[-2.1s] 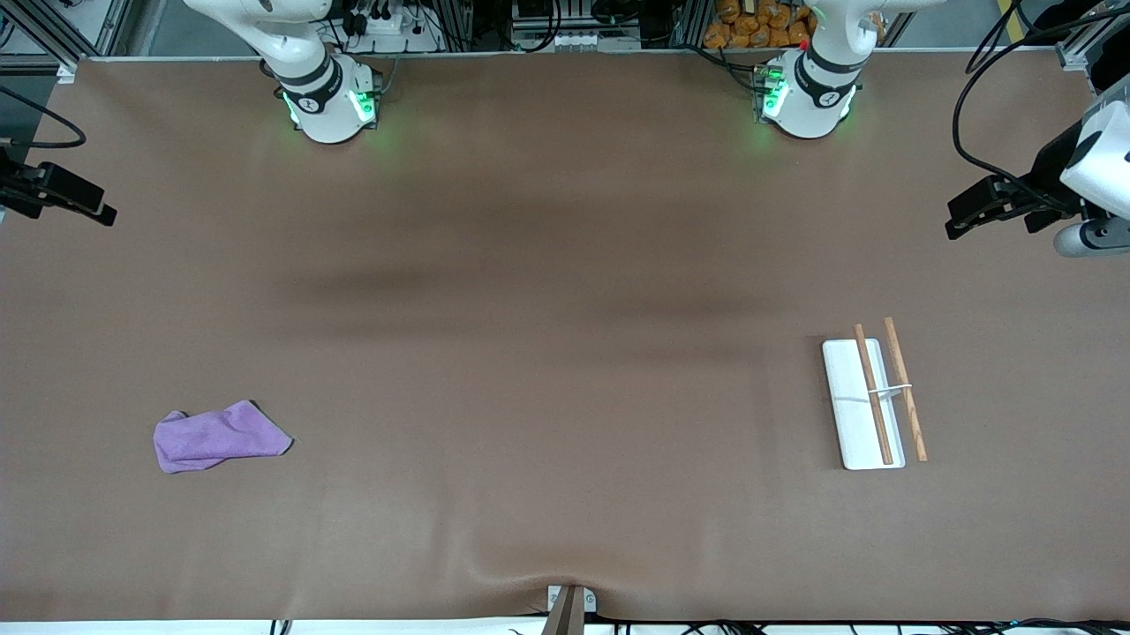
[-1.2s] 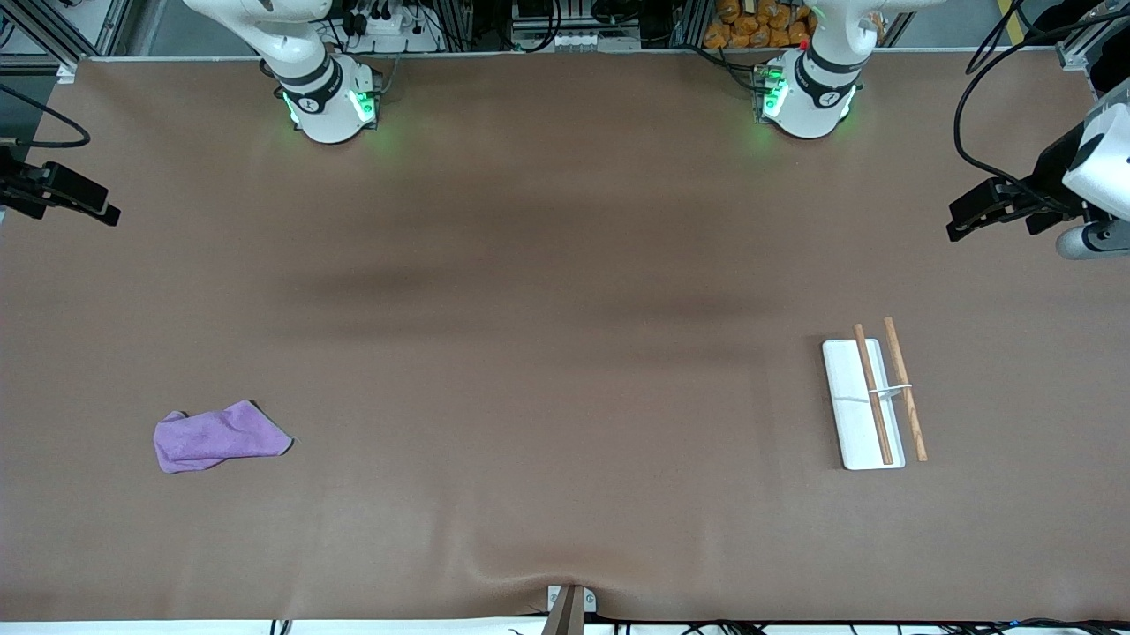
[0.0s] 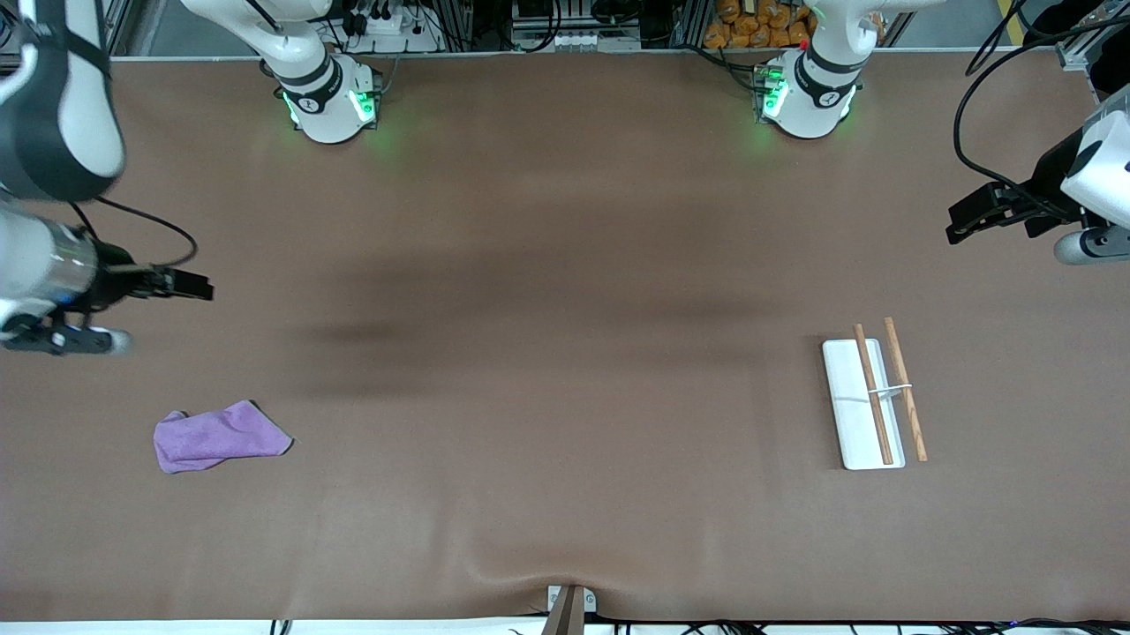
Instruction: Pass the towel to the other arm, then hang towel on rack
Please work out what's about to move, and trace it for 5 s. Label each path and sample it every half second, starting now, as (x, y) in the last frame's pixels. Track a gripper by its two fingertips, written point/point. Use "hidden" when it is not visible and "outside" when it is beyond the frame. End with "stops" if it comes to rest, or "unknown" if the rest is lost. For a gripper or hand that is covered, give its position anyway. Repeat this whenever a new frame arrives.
purple towel: (219, 436) (219, 436) (219, 436) (219, 436) (219, 436) (219, 436) (219, 436) (225, 436) (248, 436) (260, 434) (300, 433)
robot's right gripper: (148, 290)/(207, 292) (136, 321)/(191, 327) (148, 380)/(197, 365) (142, 431)/(185, 395) (140, 445)/(174, 402) (152, 449)/(183, 406) (160, 444)/(181, 414) (177, 430)/(178, 430) (197, 435)/(197, 434) (216, 431)/(217, 430) (268, 424)/(269, 423)

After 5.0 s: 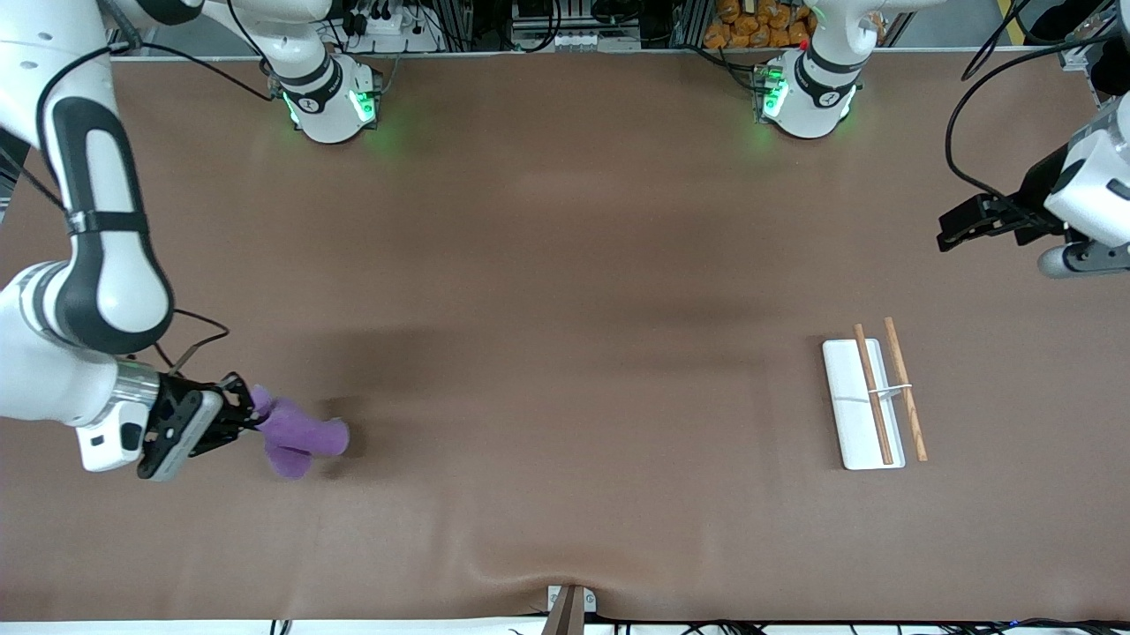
purple towel: (297, 434) (383, 420) (474, 404) (544, 389) (585, 376) (597, 381) (604, 383) (606, 383) (609, 380) (608, 380) (618, 380)
robot's left gripper: (943, 246)/(1013, 239) (920, 267)/(988, 262) (880, 291)/(946, 289) (817, 328)/(876, 320) (761, 341)/(809, 321) (726, 369)/(757, 328) (688, 407)/(703, 355) (657, 413)/(666, 358) (646, 412)/(652, 362) (641, 401)/(644, 379) (653, 401)/(653, 399)
robot's right gripper: (266, 425)/(266, 424) (368, 405)/(368, 404) (458, 384)/(459, 383) (518, 371)/(518, 369) (568, 351)/(569, 350) (581, 358)/(582, 357) (591, 358)/(592, 357) stops

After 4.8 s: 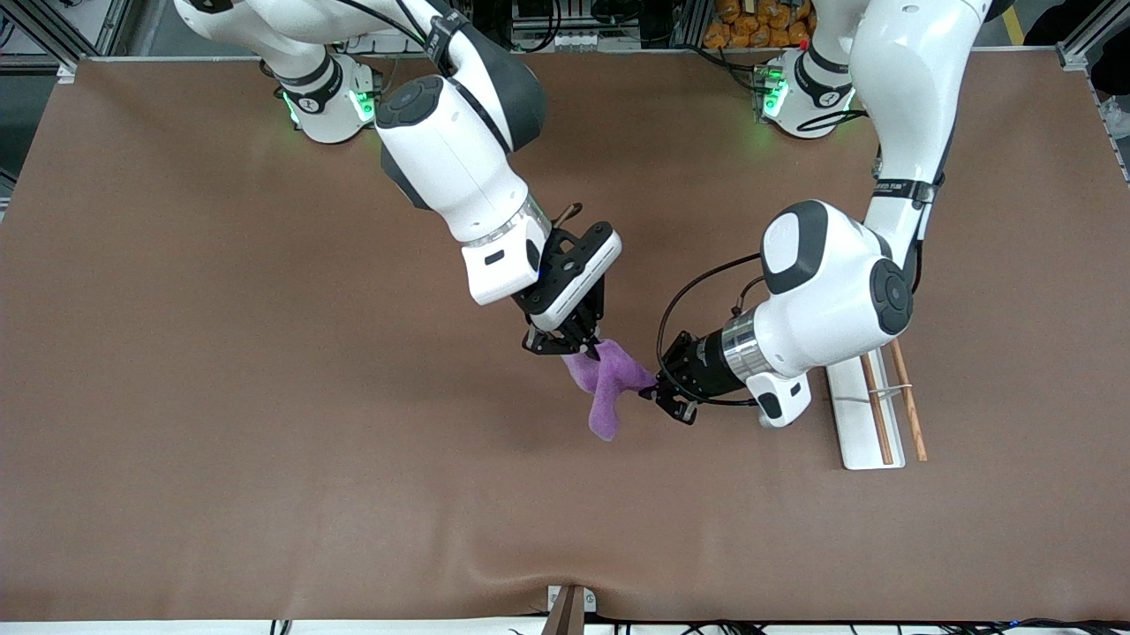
purple towel: (607, 381) (628, 378) (686, 378) (769, 381) (814, 386) (815, 394) (816, 402) (836, 401) (862, 394) (879, 388) (884, 386)
robot's left gripper: (644, 394)/(644, 392) (673, 400)/(673, 399) (717, 379)/(717, 377) (788, 364)/(789, 363) (858, 372)/(859, 372) (877, 381)/(878, 381) (858, 398)/(859, 398) (885, 402)/(887, 402) (887, 391)/(888, 392) (929, 389)/(930, 389) (948, 385)/(949, 385)
robot's right gripper: (598, 356)/(599, 355) (598, 357)/(598, 356) (571, 380)/(600, 347) (491, 409)/(542, 362) (300, 386)/(361, 351) (166, 345)/(228, 323) (100, 283)/(167, 267) (99, 223)/(166, 222) (85, 219)/(151, 223) (61, 221)/(132, 226) (60, 222)/(131, 225)

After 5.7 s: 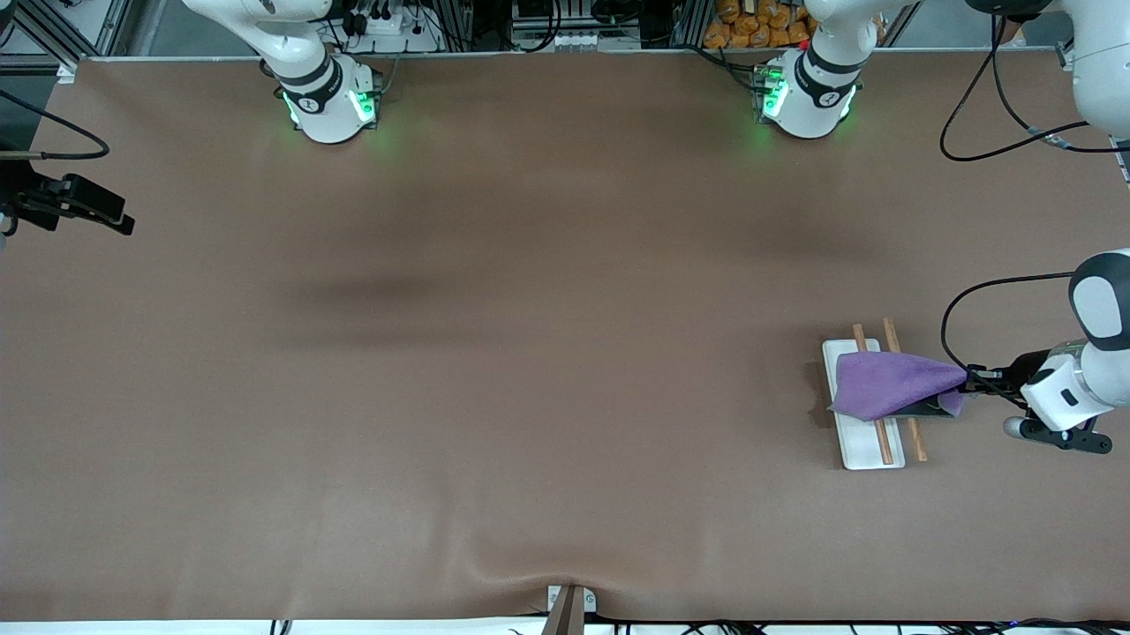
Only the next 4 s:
robot's left gripper: (963, 388)/(967, 389) (946, 384)/(982, 392) (955, 380)/(1008, 389) (947, 338)/(1008, 335) (962, 288)/(1035, 287) (958, 272)/(1034, 270) (960, 255)/(1037, 252) (958, 237)/(1035, 234) unknown

